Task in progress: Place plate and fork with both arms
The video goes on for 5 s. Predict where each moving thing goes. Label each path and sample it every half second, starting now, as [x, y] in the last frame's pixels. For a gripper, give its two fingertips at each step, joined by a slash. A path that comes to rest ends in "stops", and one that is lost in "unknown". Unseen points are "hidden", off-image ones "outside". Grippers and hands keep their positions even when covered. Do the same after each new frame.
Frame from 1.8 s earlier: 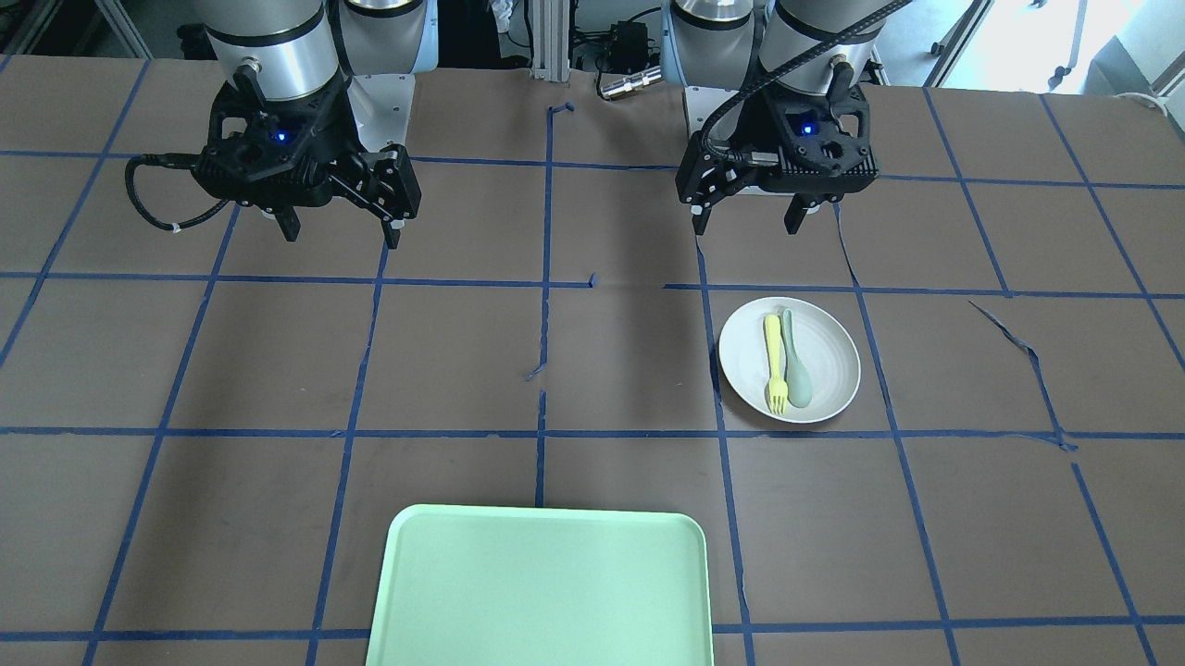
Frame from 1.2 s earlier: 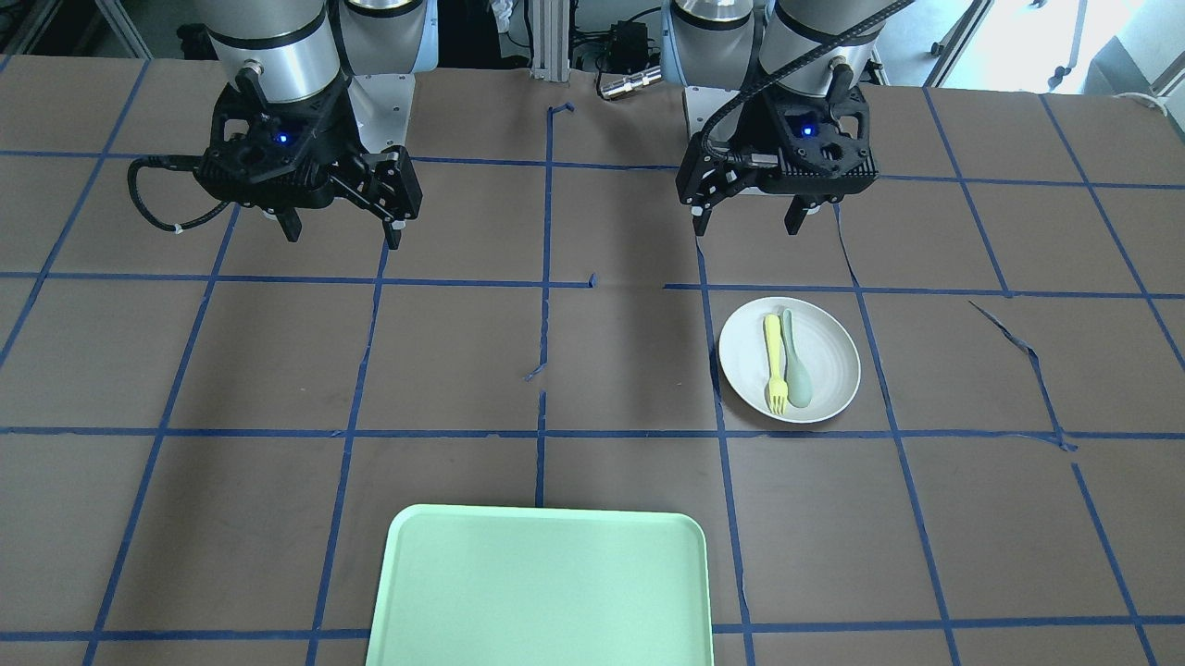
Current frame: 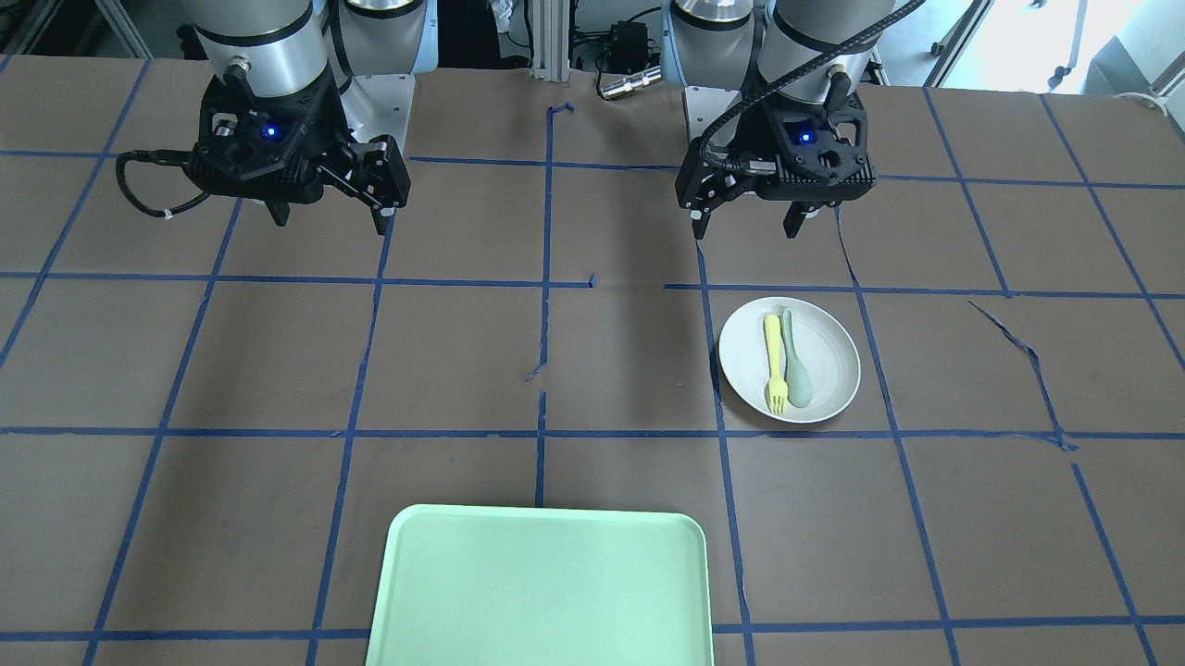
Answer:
white round plate: [789, 359] [789, 359] [789, 359] [789, 359] [789, 359] [793, 366] [798, 374] [803, 382] [792, 418] [780, 458] [696, 560]
yellow plastic fork: [774, 363] [774, 363] [774, 363] [774, 363] [774, 363] [779, 370] [784, 379] [790, 388] [777, 424] [761, 464] [680, 564]
pale green spoon: [794, 359] [794, 359] [794, 359] [794, 359] [794, 359] [799, 365] [805, 372] [810, 379] [799, 415] [785, 454] [705, 551]
robot's left gripper: [783, 233]/[699, 234] [782, 233]/[699, 234] [783, 243]/[700, 244] [845, 296]/[771, 292] [888, 342]/[827, 339] [878, 356]/[837, 355] [854, 359]/[846, 359] [867, 369]/[865, 370] [876, 399]/[874, 399] [852, 451]/[850, 451] [777, 550]/[775, 550]
robot's right gripper: [381, 231]/[290, 223] [360, 226]/[265, 216] [373, 229]/[279, 222] [383, 230]/[291, 224] stops

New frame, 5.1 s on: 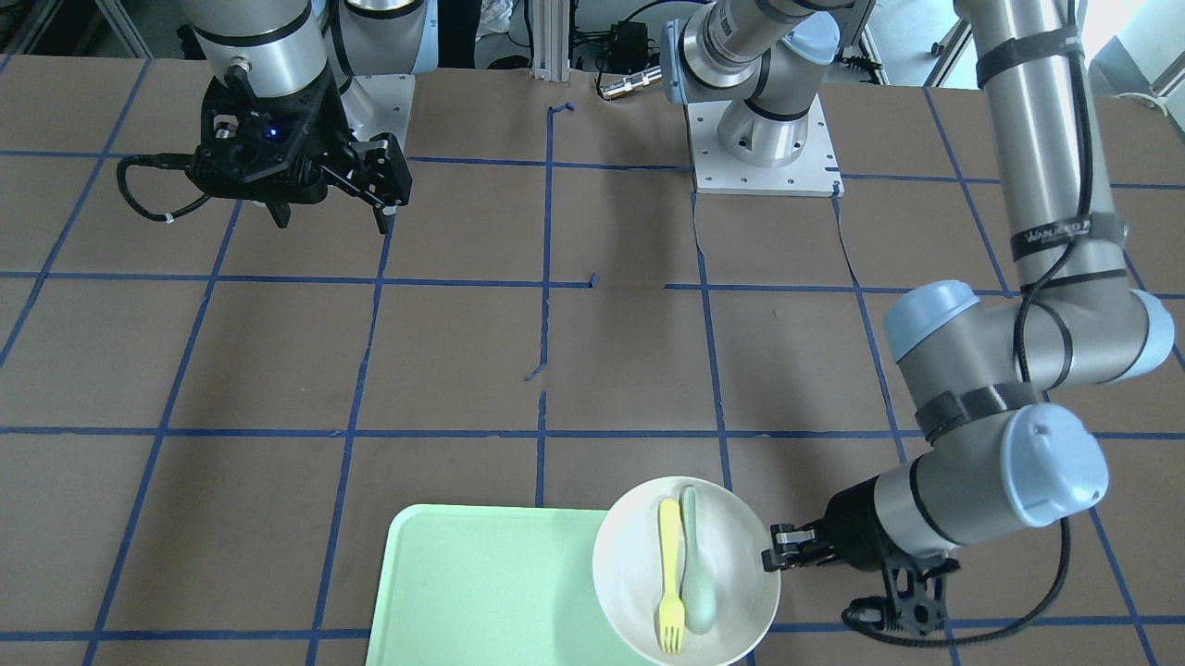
white round plate: [687, 572] [635, 585] [583, 599] [544, 610] stops
yellow plastic fork: [670, 575] [620, 590] [570, 604] [534, 615] stops
pale green spoon: [696, 562] [646, 578] [596, 593] [560, 605] stops
robot's left gripper: [767, 561]/[765, 561] [678, 613]/[675, 613] [636, 611]/[633, 611] [625, 618]/[620, 617] [649, 620]/[594, 611] [748, 536]/[678, 530] [800, 401]/[721, 395] [813, 267]/[727, 261] [827, 242]/[741, 244] [825, 249]/[740, 254] [822, 250]/[737, 254]
robot's right gripper: [383, 230]/[291, 224] [384, 230]/[292, 225] [385, 230]/[293, 224] [385, 230]/[293, 224] [385, 229]/[292, 224] [384, 230]/[292, 224] [385, 229]/[292, 223] [385, 229]/[293, 224] [382, 235]/[289, 229] [402, 302]/[310, 299] [486, 463]/[398, 468]

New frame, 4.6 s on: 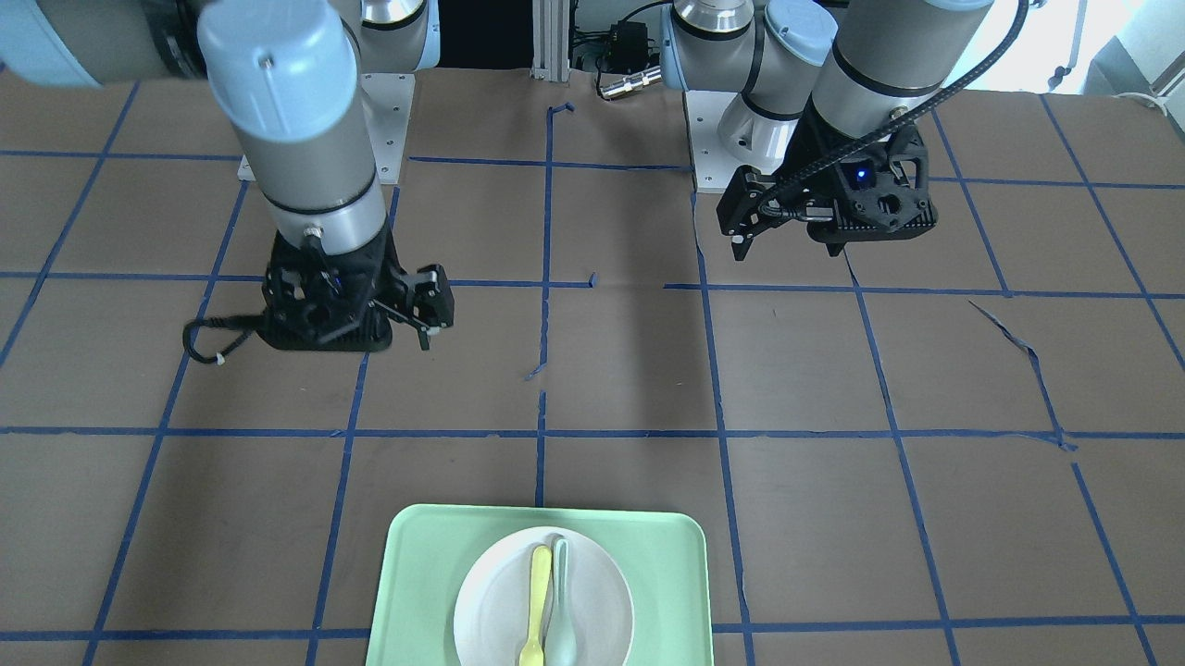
yellow plastic fork: [535, 618] [535, 618] [535, 618] [535, 618] [535, 618] [535, 618] [530, 618] [524, 619] [518, 620] [483, 614] [442, 606]
robot's right gripper: [424, 342]/[332, 342] [504, 510]/[418, 516] [528, 598]/[452, 599] [532, 629]/[473, 620] [542, 626]/[495, 616] [551, 617]/[506, 609] [543, 610]/[510, 604] [538, 609]/[513, 605] [532, 608]/[519, 605] [529, 597]/[514, 595] [480, 581]/[464, 581]

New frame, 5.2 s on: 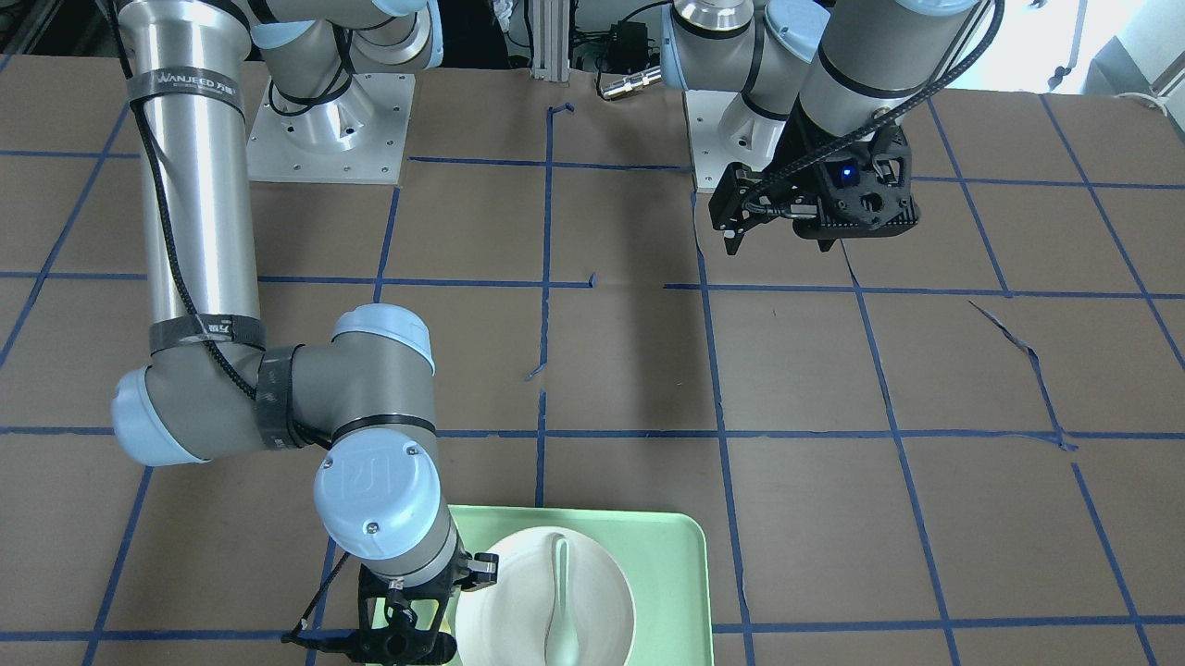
robot's left gripper: [816, 246]/[732, 249] [815, 247]/[731, 250] [815, 248]/[731, 251] [816, 246]/[731, 249] [818, 244]/[733, 247] [817, 243]/[733, 247] [815, 245]/[730, 248] [802, 242]/[716, 241] [782, 231]/[694, 225] stops
robot's right gripper: [456, 586]/[441, 585] [444, 591]/[430, 591] [442, 582]/[426, 582] [448, 552]/[380, 553] [389, 395]/[305, 394] [384, 284]/[303, 282] [362, 221]/[271, 218] stops

